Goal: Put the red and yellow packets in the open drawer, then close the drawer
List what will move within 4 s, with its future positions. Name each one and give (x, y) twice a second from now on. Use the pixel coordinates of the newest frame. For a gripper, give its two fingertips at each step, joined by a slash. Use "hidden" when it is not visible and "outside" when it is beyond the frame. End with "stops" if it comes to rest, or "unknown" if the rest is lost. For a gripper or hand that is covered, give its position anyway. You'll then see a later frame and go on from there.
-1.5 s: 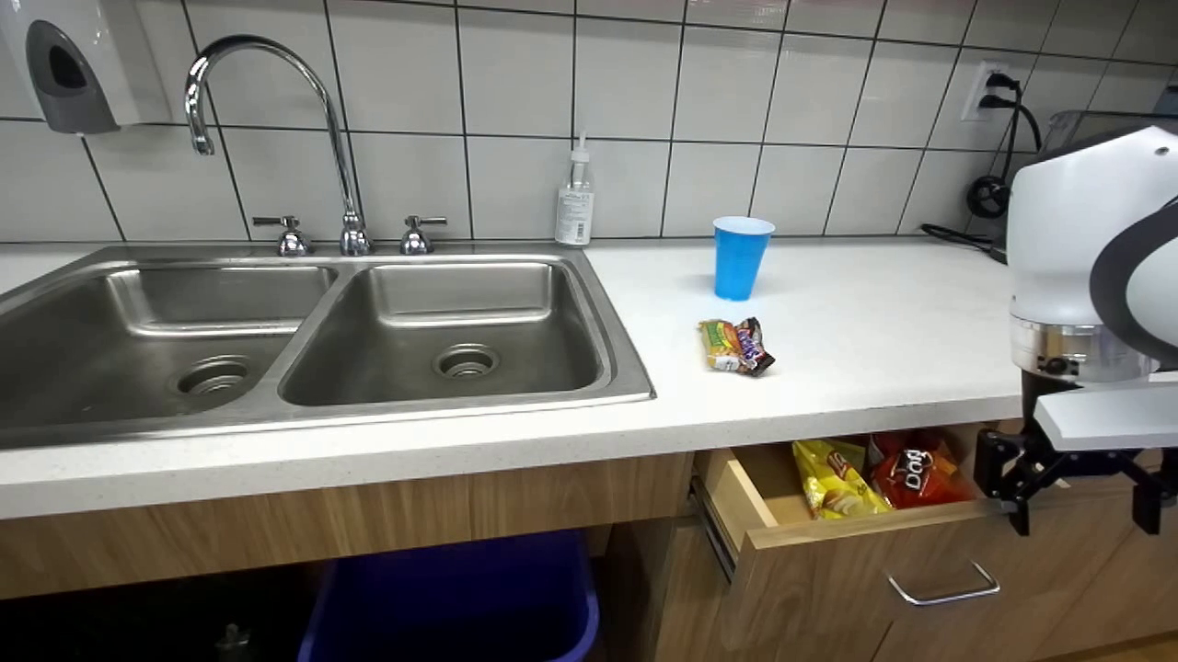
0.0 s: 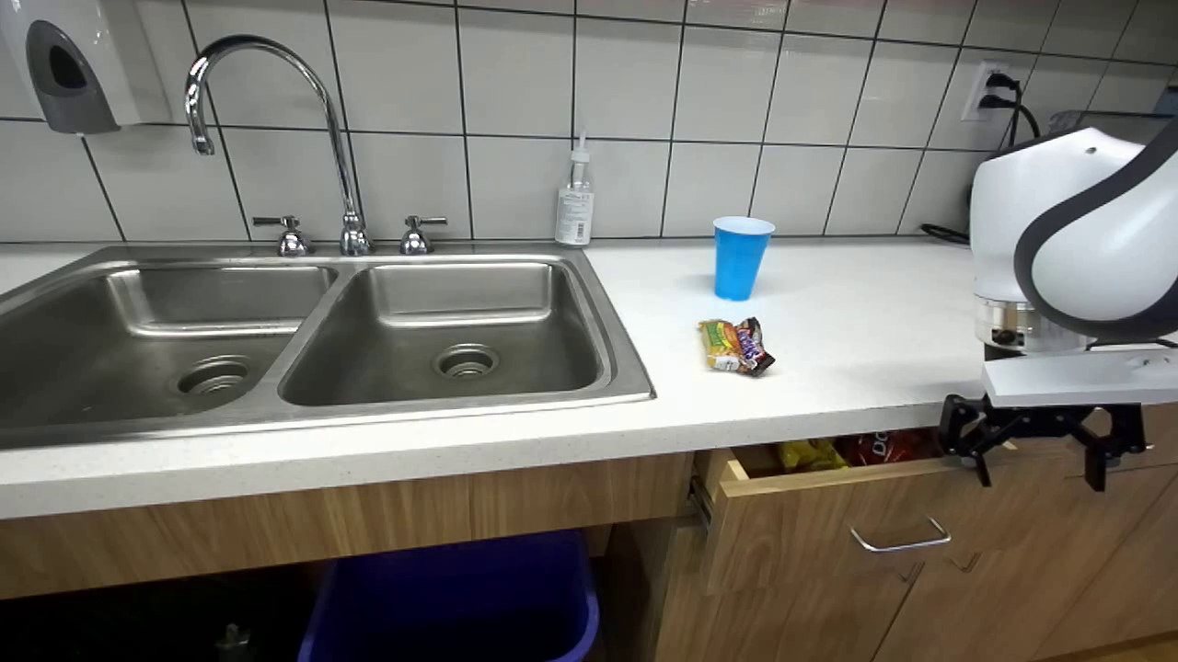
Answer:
gripper: (1091, 486)/(986, 487) (1065, 477)/(966, 478) (1065, 480)/(966, 482) (1066, 477)/(967, 479) (1072, 459)/(972, 460) (1080, 414)/(979, 414) (1086, 372)/(984, 369) (1087, 353)/(984, 348) (1086, 357)/(983, 352)

